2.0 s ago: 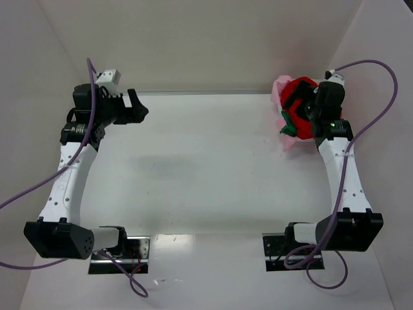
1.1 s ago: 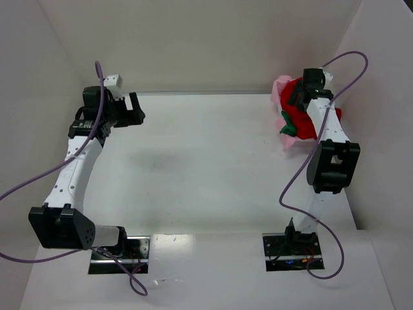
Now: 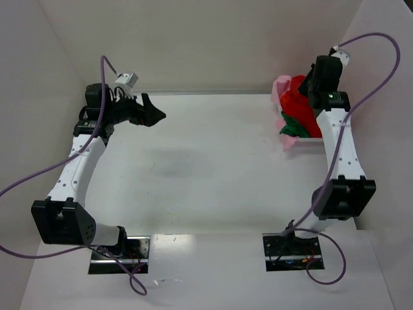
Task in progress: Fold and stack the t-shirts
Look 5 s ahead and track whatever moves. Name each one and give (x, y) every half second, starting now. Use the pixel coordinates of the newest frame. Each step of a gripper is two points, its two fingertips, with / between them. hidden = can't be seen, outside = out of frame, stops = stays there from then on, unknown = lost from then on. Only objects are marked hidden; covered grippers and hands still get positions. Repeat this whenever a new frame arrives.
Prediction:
red t-shirt: (305, 106) (247, 120) (227, 120) (208, 117) (202, 108) (230, 119) (237, 117) (245, 117) (225, 110) (188, 97) (195, 108)
left gripper: (145, 94)/(165, 116) (199, 106)/(208, 124) (202, 103)/(205, 113) (200, 99)/(199, 102) (185, 97)/(184, 100) (196, 128)/(195, 131) (211, 133)/(212, 136) (221, 134)/(221, 137) (166, 87)/(166, 91) (129, 72)/(130, 76) (128, 85)/(129, 89)
right gripper: (299, 88)/(301, 91) (260, 66)/(262, 69) (255, 70)/(257, 72) (250, 70)/(251, 73) (244, 58)/(245, 62) (253, 55)/(254, 58) (253, 58)/(255, 60) (256, 61)/(257, 64) (265, 62)/(266, 65) (261, 55)/(263, 58) (255, 67)/(256, 71)

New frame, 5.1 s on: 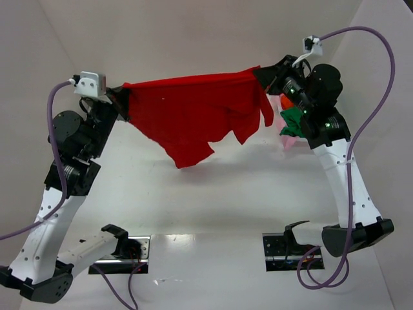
red t-shirt: (197, 111) (178, 141) (186, 160) (188, 157) (190, 156) stops
left gripper: (128, 88)/(128, 92) (125, 115)/(126, 119) (145, 130)/(146, 134) (151, 129)/(151, 132) (160, 133)/(150, 139) (169, 149)/(157, 155) (168, 159)/(157, 167) (166, 158)/(158, 165) (163, 154)/(161, 156) (158, 143)/(157, 145) (152, 132)/(151, 134)
right gripper: (253, 70)/(254, 74) (231, 110)/(233, 113) (232, 127)/(233, 130) (232, 122)/(233, 125) (231, 122)/(233, 125) (231, 124)/(232, 127) (231, 124)/(232, 127) (231, 124)/(233, 127) (232, 125)/(234, 128) (237, 130)/(242, 134) (241, 137)/(251, 141)

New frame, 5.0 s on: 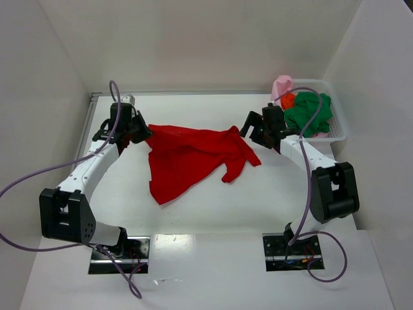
red t-shirt: (192, 158) (191, 157) (189, 156) (189, 156) (189, 155) (190, 152) (195, 130) (192, 122) (183, 138) (179, 152) (183, 157)
left gripper: (153, 133)/(152, 135) (146, 118)/(145, 120) (146, 114)/(145, 117) (147, 114)/(146, 117) (148, 114)/(147, 117) (144, 113)/(143, 116) (125, 80)/(124, 83) (95, 74)/(95, 77) (57, 104)/(60, 106) (57, 94)/(61, 97) (88, 70)/(89, 74)
right gripper: (241, 135)/(251, 139) (243, 152)/(254, 156) (245, 157)/(255, 161) (246, 157)/(253, 161) (250, 153)/(252, 155) (252, 121)/(253, 124) (268, 78)/(269, 81) (282, 76)/(284, 79) (296, 108)/(299, 110) (290, 111)/(292, 113) (273, 103)/(274, 106)

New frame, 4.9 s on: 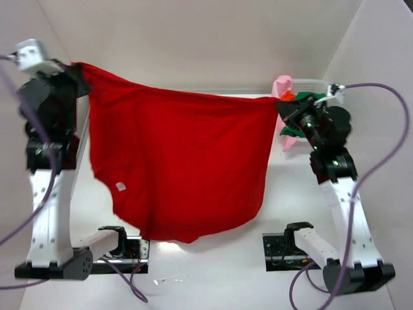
red t-shirt: (181, 159) (191, 141) (192, 119) (191, 146) (191, 173) (193, 168) (191, 154) (193, 146) (194, 146) (195, 151) (196, 155)
left gripper: (79, 65)/(81, 69) (115, 80)/(117, 83) (102, 59)/(104, 63) (90, 75)/(93, 79) (79, 92)/(82, 94) (95, 103)/(98, 106) (117, 106)/(119, 110) (126, 90)/(128, 93) (132, 86)/(132, 89) (134, 99)/(135, 101) (145, 105)/(145, 107)
right gripper: (276, 102)/(277, 105) (264, 95)/(266, 99) (271, 74)/(272, 78) (277, 92)/(278, 95) (282, 110)/(283, 113) (275, 118)/(276, 121) (266, 111)/(267, 115) (258, 93)/(260, 96) (252, 88)/(253, 91) (249, 92)/(250, 94) (248, 96)/(250, 99)

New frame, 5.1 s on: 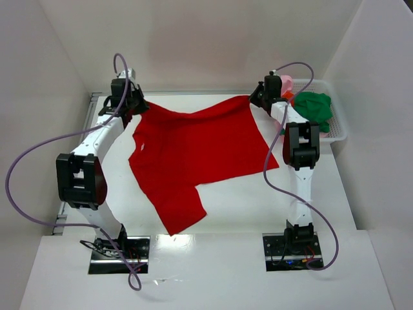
left gripper: (148, 106)/(148, 108) (159, 131)/(158, 133) (160, 139)/(158, 142) (163, 150)/(161, 151) (164, 155)/(163, 157) (165, 160)/(164, 162) (166, 165)/(165, 167) (164, 166)/(163, 168) (163, 170)/(162, 172) stops
right gripper: (248, 98)/(250, 100) (249, 99)/(250, 102) (249, 100)/(250, 102) (250, 100)/(251, 103) (250, 102)/(251, 105) (251, 105)/(252, 107) (251, 107)/(252, 109) (252, 114)/(254, 117) (253, 119)/(255, 123) stops

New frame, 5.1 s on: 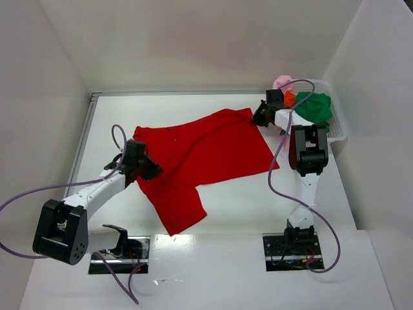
left gripper: (163, 170)/(161, 172) (161, 169)/(159, 171) (152, 169)/(151, 171) (143, 169)/(142, 171) (139, 167)/(137, 172) (143, 164)/(137, 172) (138, 144)/(129, 157) (148, 147)/(138, 157) (147, 147)/(139, 155) (145, 149)/(140, 153) (143, 149)/(141, 152)
right gripper: (251, 120)/(253, 123) (257, 119)/(258, 121) (258, 125)/(259, 127) (259, 130)/(260, 133) (260, 134)/(261, 137) stops

